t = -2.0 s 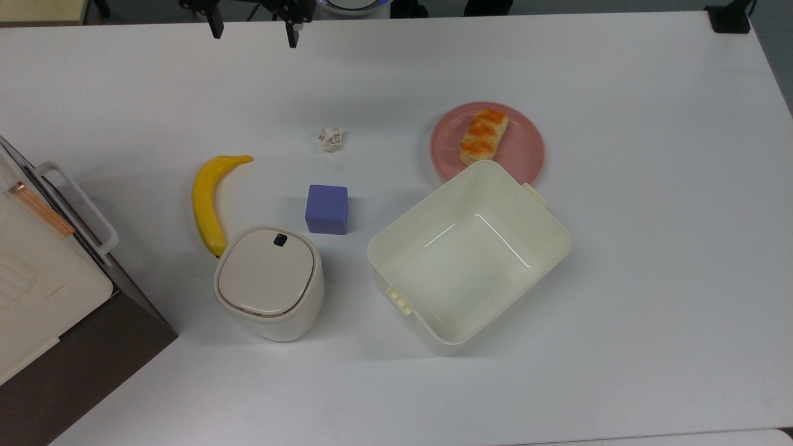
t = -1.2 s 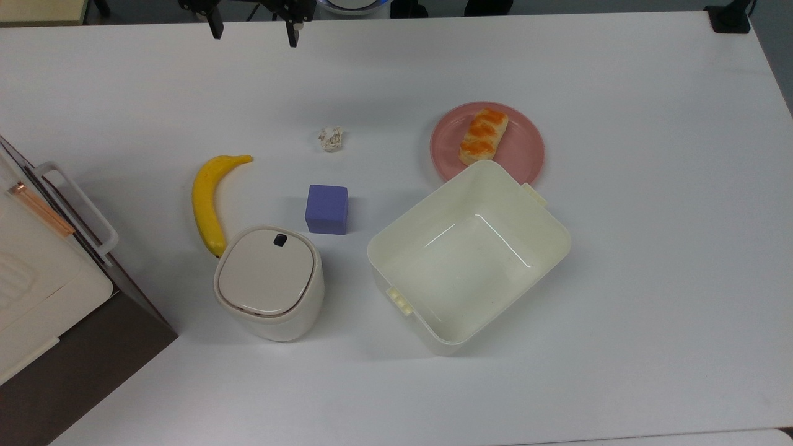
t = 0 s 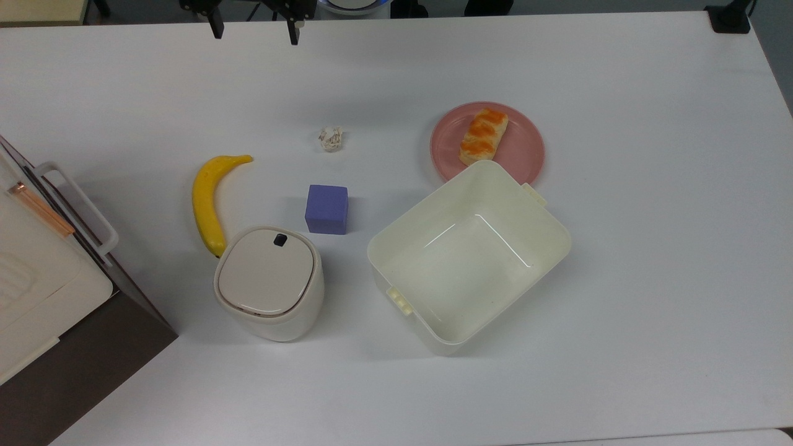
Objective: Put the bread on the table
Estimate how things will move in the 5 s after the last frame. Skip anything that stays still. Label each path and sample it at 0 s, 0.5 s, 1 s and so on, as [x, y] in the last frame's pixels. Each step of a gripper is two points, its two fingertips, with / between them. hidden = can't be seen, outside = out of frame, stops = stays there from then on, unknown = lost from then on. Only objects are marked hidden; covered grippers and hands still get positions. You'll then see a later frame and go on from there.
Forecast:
gripper: [223, 34]/[292, 41] [245, 42]/[314, 44] [295, 85]/[359, 93] [327, 95]/[384, 102] [358, 86]/[413, 94] [412, 87]/[462, 98] [435, 104]/[482, 120] [445, 106]/[493, 123] [453, 123]/[500, 141] [461, 127]/[504, 144] [477, 139]/[484, 142]

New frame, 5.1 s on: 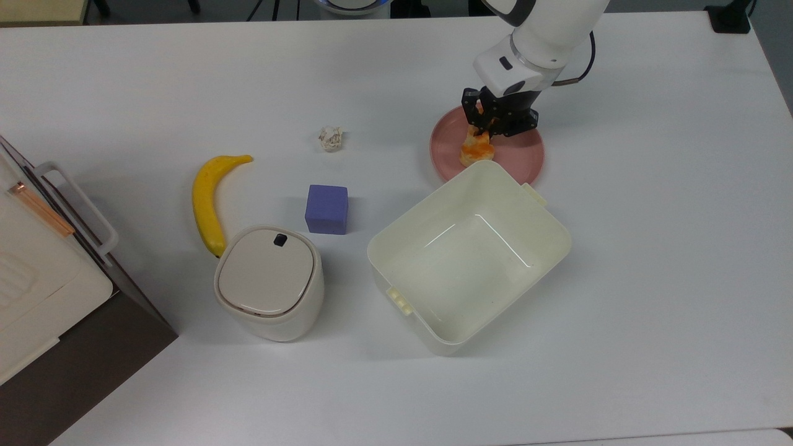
golden bread roll: [481, 135] [461, 122] [423, 116] [393, 115] [390, 107] [386, 102] stops
gripper: [477, 139]/[484, 141] [464, 116]/[469, 116] [412, 117]/[417, 116] [387, 116]/[392, 115] [385, 106]/[392, 105] [368, 104]/[405, 95] [355, 109]/[399, 102] [310, 106]/[363, 101] [263, 84]/[327, 84] [217, 64]/[285, 72] [207, 58]/[277, 71]

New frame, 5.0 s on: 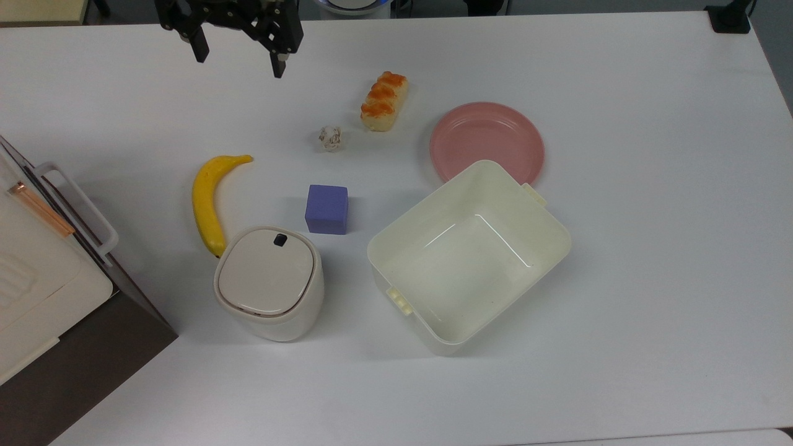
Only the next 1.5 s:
gripper: [207, 57]/[276, 72] [219, 33]/[285, 50] [241, 33]/[306, 48] [242, 32]/[307, 47]

